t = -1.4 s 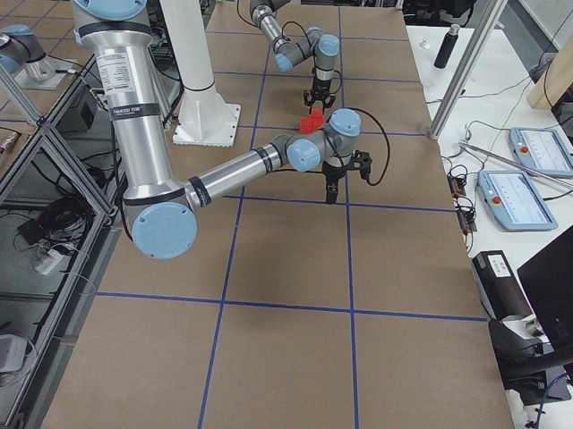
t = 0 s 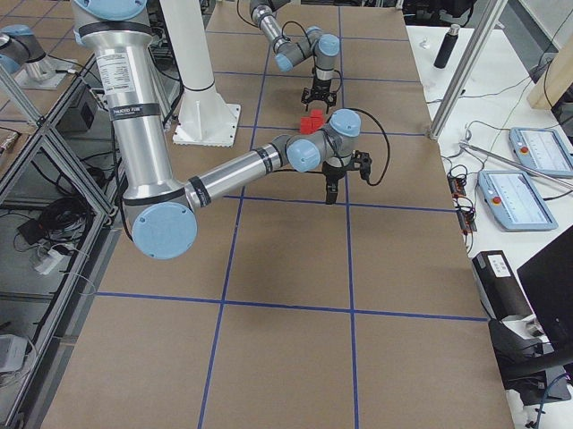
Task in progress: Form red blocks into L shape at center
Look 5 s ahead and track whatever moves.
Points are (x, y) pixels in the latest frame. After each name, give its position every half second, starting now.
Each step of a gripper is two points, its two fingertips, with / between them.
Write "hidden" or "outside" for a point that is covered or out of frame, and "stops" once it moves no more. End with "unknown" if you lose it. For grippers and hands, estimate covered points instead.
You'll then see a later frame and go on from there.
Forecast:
robot's left gripper: (307, 111)/(326, 113) (307, 108)/(326, 111) (304, 108)/(323, 110) (300, 110)/(319, 112) (299, 109)/(317, 112) (296, 110)/(315, 114) (295, 109)/(313, 113) (290, 99)/(307, 103) (285, 75)/(300, 81) (296, 51)/(308, 58) (310, 27)/(317, 35)
robot's right gripper: (328, 182)/(328, 203) (328, 181)/(328, 203) (328, 180)/(328, 201) (328, 181)/(328, 202) (328, 181)/(328, 203) (328, 182)/(328, 203) (328, 182)/(328, 203) (328, 182)/(328, 203) (329, 180)/(329, 201) (338, 183)/(338, 205) (341, 203)/(341, 228)

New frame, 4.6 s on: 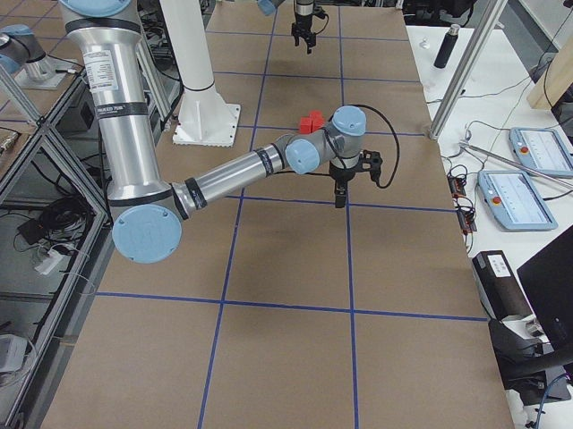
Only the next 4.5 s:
robot's left gripper: (298, 48)/(309, 55) (312, 25)/(318, 33) (321, 12)/(323, 20) (324, 5)/(325, 12) outside/(326, 5) outside/(325, 1) stops
robot's right gripper: (339, 184)/(338, 206) (340, 208)/(340, 234) (325, 238)/(326, 267) (334, 236)/(335, 265) (339, 232)/(342, 261) (337, 235)/(339, 265) (323, 249)/(325, 279) (321, 251)/(323, 281) (323, 247)/(324, 277) (320, 246)/(322, 276)

